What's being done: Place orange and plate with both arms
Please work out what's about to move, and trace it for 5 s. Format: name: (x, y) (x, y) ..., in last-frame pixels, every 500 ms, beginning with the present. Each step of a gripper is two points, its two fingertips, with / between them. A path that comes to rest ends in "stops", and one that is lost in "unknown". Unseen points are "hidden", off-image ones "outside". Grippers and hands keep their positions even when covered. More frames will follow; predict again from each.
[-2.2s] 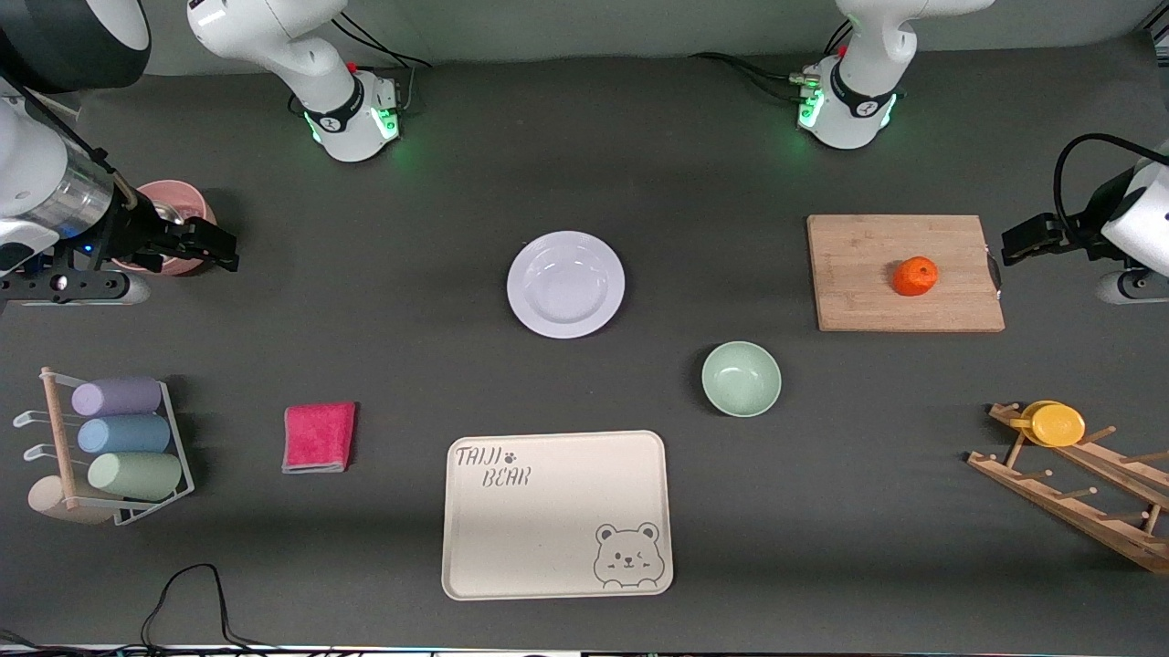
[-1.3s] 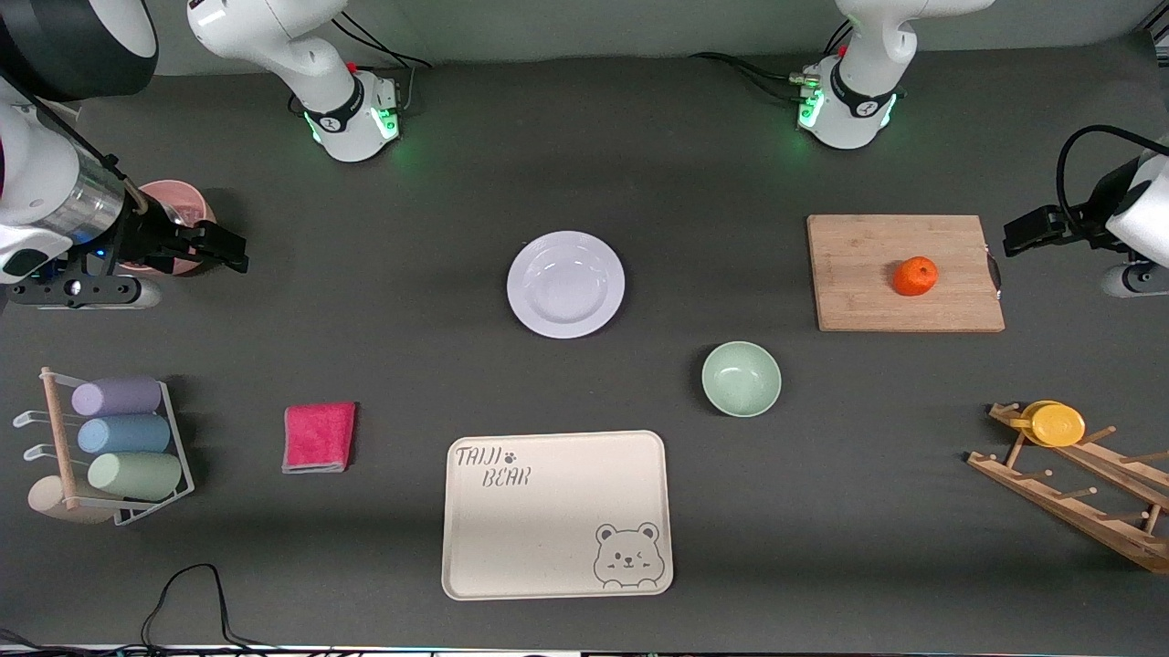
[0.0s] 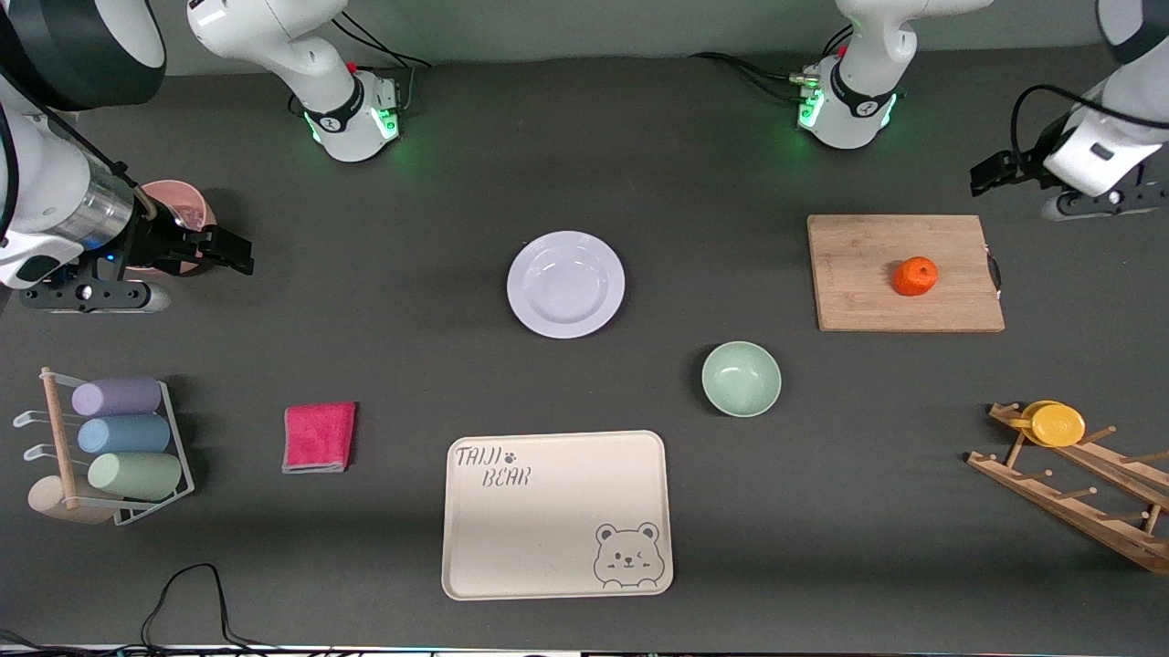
orange: (915, 276) (915, 276) (915, 276) (913, 276) (910, 277) (914, 276) (925, 273) (966, 257) (1008, 229) (906, 226) hidden
robot's left gripper: (978, 188)/(1041, 181) (932, 242)/(988, 237) (903, 272)/(953, 268) (886, 279)/(933, 276) (883, 282)/(930, 279) (888, 283)/(923, 282) (893, 282)/(928, 281) (942, 263)/(983, 260) (985, 232)/(1037, 229) (895, 233)/(945, 227) (681, 254)/(723, 240)

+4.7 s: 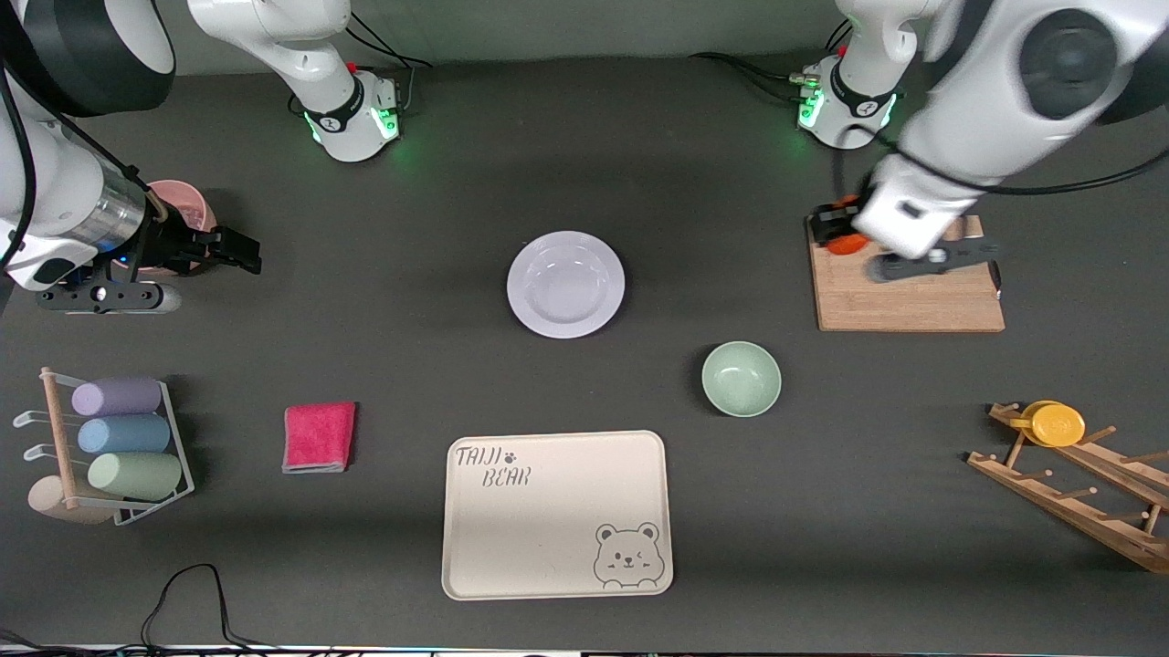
orange: (846, 230) hidden hidden hidden hidden hidden hidden (572, 287) stops
robot's left gripper: (816, 241)/(863, 232) (625, 261)/(665, 247) (555, 268)/(589, 255) (547, 277)/(578, 265) (550, 287)/(581, 275) (543, 291)/(586, 275) (586, 313)/(632, 292) (710, 333)/(767, 318) (851, 331)/(914, 321) (983, 277)/(1054, 265) (1025, 246)/(1106, 232)
robot's right gripper: (191, 268)/(256, 267) (192, 270)/(257, 270) (198, 274)/(262, 273) (207, 275)/(269, 275) (213, 276)/(274, 275) (227, 278)/(285, 276) (278, 289)/(327, 285) (342, 305)/(377, 302) (391, 309)/(415, 301) (434, 313)/(454, 299) (476, 316)/(492, 299)

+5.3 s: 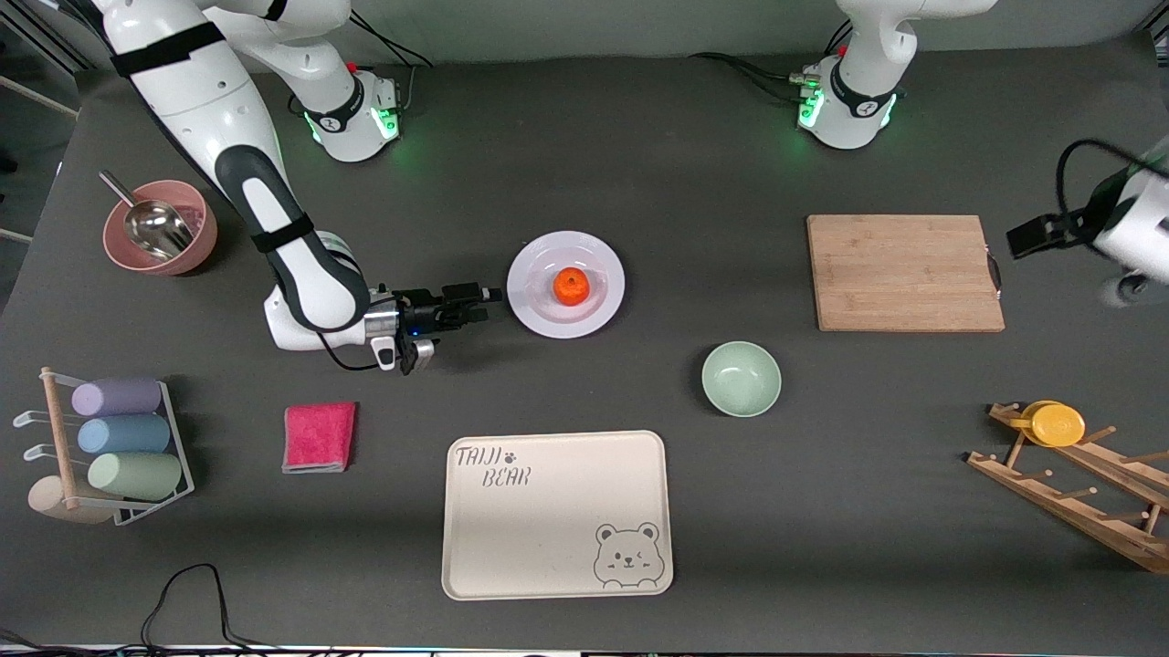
orange: (572, 287) (572, 287) (572, 287) (572, 287) (574, 286) (578, 287) (577, 297) (570, 319) (560, 363) (555, 420) (550, 471)
white round plate: (566, 283) (566, 283) (566, 283) (566, 283) (567, 283) (570, 285) (570, 294) (563, 315) (553, 358) (548, 412) (542, 464)
robot's left gripper: (1019, 250)/(1101, 237) (977, 271)/(1054, 262) (978, 274)/(1055, 265) stops
robot's right gripper: (488, 312)/(502, 294) (496, 313)/(510, 295) (510, 309)/(524, 290) (513, 307)/(526, 291) (523, 301)/(529, 294) (528, 298)/(529, 296) (529, 307)/(530, 305) (516, 324)/(516, 323) (500, 365)/(500, 364) (488, 418)/(488, 418) (483, 469)/(484, 469)

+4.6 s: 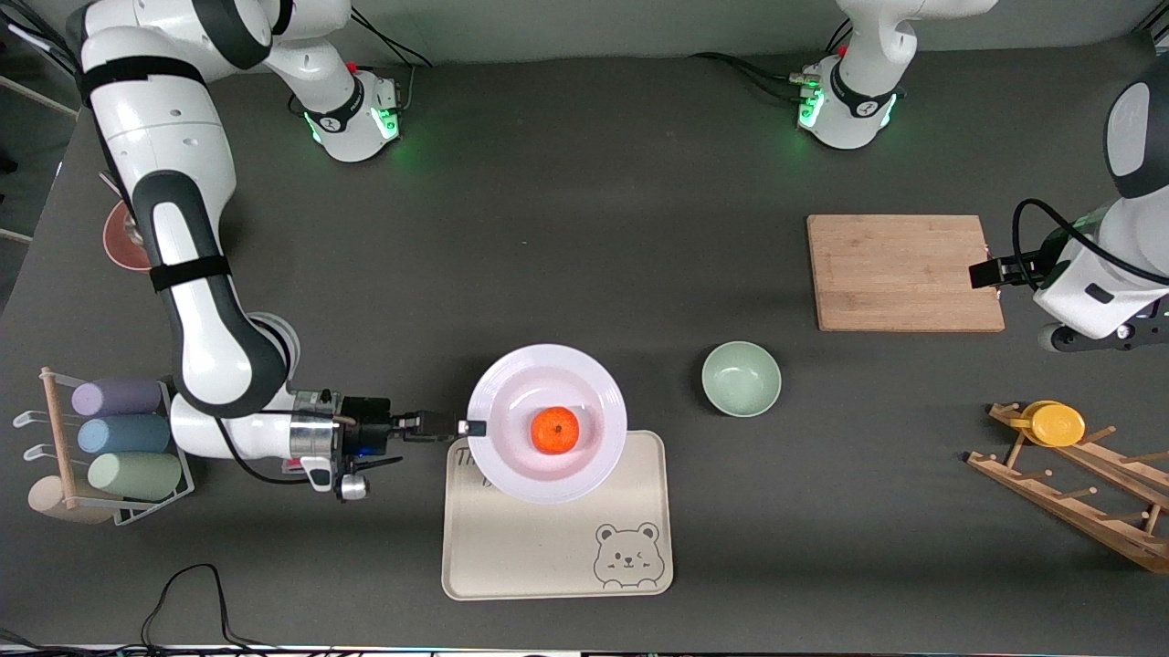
orange: (555, 431) (548, 482) (559, 499) stops
white round plate: (546, 423) (541, 475) (541, 496) stops
robot's left gripper: (982, 279)/(1059, 269) (982, 279)/(1059, 269) (982, 279)/(1059, 269) (983, 279)/(1060, 269) (985, 279)/(1061, 269) (988, 284)/(1066, 274) (988, 287)/(1066, 277) (988, 288)/(1066, 278) (999, 275)/(1077, 265) (996, 229)/(1071, 219) (997, 227)/(1073, 216)
robot's right gripper: (487, 429)/(487, 429) (486, 476)/(487, 476) (488, 495)/(489, 495) (490, 498)/(491, 498) (487, 498)/(498, 497) (474, 499)/(503, 489) (439, 516)/(478, 497) (386, 485)/(433, 465) (249, 390)/(307, 374) (145, 309)/(217, 296) (116, 269)/(183, 262)

